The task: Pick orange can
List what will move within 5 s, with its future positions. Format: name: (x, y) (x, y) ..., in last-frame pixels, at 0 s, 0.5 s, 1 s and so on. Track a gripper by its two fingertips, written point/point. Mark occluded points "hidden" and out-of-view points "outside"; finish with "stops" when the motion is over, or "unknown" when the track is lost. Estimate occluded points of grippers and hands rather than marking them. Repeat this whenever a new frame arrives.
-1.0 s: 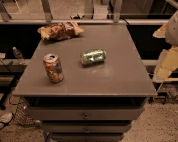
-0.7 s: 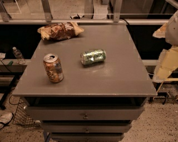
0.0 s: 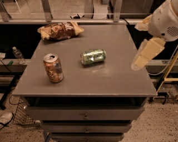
robot gripper: (134, 68)/(136, 27) (114, 62)/(111, 21) (92, 63)/(83, 21) (88, 64)/(77, 23) (83, 66)/(73, 28) (75, 70)/(66, 37) (69, 73)/(61, 42) (64, 74)/(57, 44) (61, 75)/(55, 46) (56, 72)/(52, 54) (54, 69)/(51, 57)

